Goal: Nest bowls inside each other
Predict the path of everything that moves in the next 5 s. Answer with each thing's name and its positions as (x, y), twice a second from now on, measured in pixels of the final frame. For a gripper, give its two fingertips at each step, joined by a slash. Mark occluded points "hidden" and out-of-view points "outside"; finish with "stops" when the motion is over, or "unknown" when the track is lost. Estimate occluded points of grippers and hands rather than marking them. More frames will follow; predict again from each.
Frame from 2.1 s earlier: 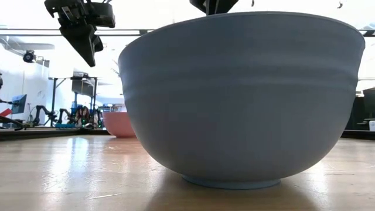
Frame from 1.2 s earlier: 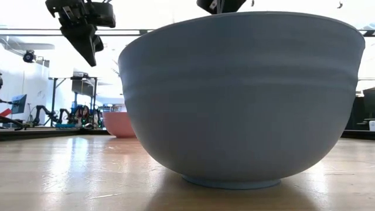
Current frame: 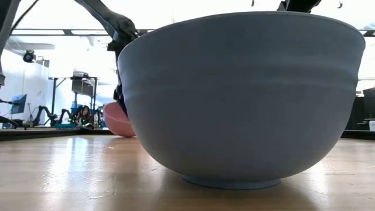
pink bowl: (124, 120) (119, 122) (121, 124) (121, 124) (132, 96) (150, 50) (168, 4) (183, 13) (199, 23) (215, 33) hidden
robot's left gripper: (134, 120)/(136, 118) (132, 110)/(132, 110) (142, 92)/(144, 91) (131, 122)/(136, 122) (129, 119)/(129, 119) (139, 56)/(139, 56) outside (182, 10)/(182, 10) (170, 36)/(170, 36) (177, 34)/(177, 34) (180, 32)/(170, 30)
robot's right gripper: (278, 38)/(278, 38) (286, 39)/(286, 39) (285, 45)/(285, 45) (283, 39)/(283, 39) (283, 39)/(283, 39) (279, 41)/(279, 41) (285, 42)/(285, 42) (304, 24)/(304, 24) (313, 32)/(313, 32) (313, 34)/(313, 34) (317, 32)/(317, 32)

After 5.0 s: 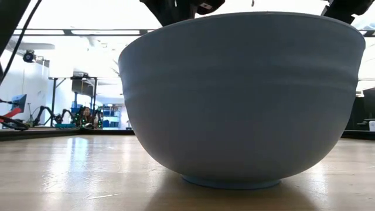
cream bowl: hidden hidden hidden hidden hidden hidden hidden hidden hidden (203, 0) (212, 9)
robot's left gripper: (180, 32)/(170, 30) (171, 22)/(168, 21) (170, 26)/(170, 26) (106, 11)/(106, 11) (2, 30)/(2, 30) outside outside outside outside outside (189, 37)/(189, 37)
robot's right gripper: (317, 32)/(317, 32) (316, 31)/(316, 31) (314, 29)/(314, 29) (308, 22)/(308, 22) (281, 24)/(281, 24) (257, 24)/(257, 24) outside outside outside outside (282, 1)/(282, 1)

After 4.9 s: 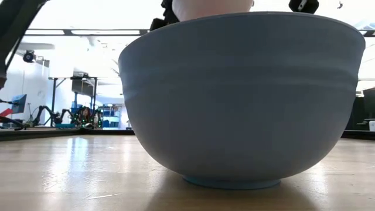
cream bowl: (213, 5) (210, 25) (208, 31) (204, 38) (199, 44) (195, 51) (195, 51) hidden hidden (198, 48) (198, 48)
robot's left gripper: (191, 29)/(191, 29) (182, 51)/(182, 51) (178, 56)/(178, 56) (179, 58)/(183, 53) (176, 54)/(183, 44) (173, 49)/(179, 40) (177, 35)/(178, 33) (180, 46)/(180, 46) (199, 42)/(199, 42) (206, 58)/(206, 58) (204, 13)/(204, 13)
robot's right gripper: outside (285, 6)/(285, 6) (288, 10)/(288, 10) (288, 10)/(288, 10) (288, 9)/(288, 9) (284, 3)/(284, 3) (284, 4)/(284, 4) (284, 4)/(284, 4) (284, 4)/(284, 4) (284, 4)/(284, 4) (275, 10)/(275, 10)

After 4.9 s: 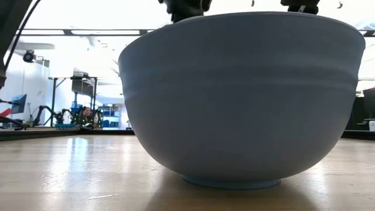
black bowl: hidden hidden hidden hidden hidden hidden hidden (248, 0) (220, 1) (200, 12) (206, 29)
robot's left gripper: (202, 23)/(202, 23) outside outside outside (97, 16)/(97, 16) (81, 33)/(81, 33) (83, 43)/(83, 43) (74, 67)/(74, 67) (73, 66)/(73, 66) (77, 63)/(77, 63) (78, 62)/(78, 62)
robot's right gripper: (279, 5)/(279, 5) (266, 16)/(266, 16) (264, 17)/(264, 17) (265, 79)/(267, 81) (274, 109)/(281, 111) (283, 133)/(285, 134) (264, 69)/(264, 69) outside outside (213, 11)/(213, 11) (222, 34)/(221, 35)

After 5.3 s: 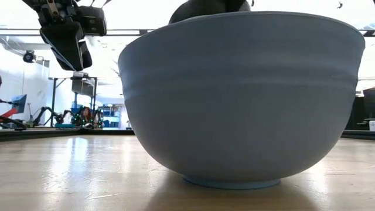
black bowl: (209, 30) (209, 28) (205, 32) (200, 36) (195, 40) (195, 48) stops
robot's right gripper: (223, 20)/(217, 25) outside (215, 8)/(214, 9) (200, 1)/(200, 1) (190, 9)/(190, 9) (183, 23)/(183, 23) (180, 6)/(181, 11) outside (260, 31)/(273, 52) (256, 83)/(270, 101) (271, 65)/(271, 65)

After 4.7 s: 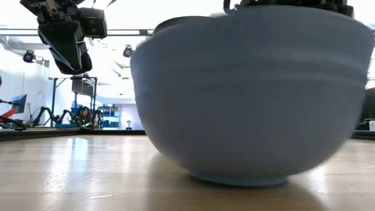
blue-gray bowl: (252, 93) hidden (193, 15) (192, 29) (193, 37) stops
robot's left gripper: (75, 62)/(75, 62) (76, 60)/(76, 60) (79, 58)/(79, 58) (82, 56)/(82, 56) (84, 56)/(84, 56) (84, 56)/(84, 56) (84, 55)/(84, 55) (84, 55)/(84, 55) (84, 55)/(84, 55) outside outside
robot's right gripper: (272, 108)/(278, 115) outside (209, 30)/(209, 30) (201, 43)/(201, 43) (202, 50)/(202, 50) (202, 53)/(202, 53) (201, 59)/(201, 59) (199, 57)/(202, 60) (203, 19)/(207, 26) outside outside

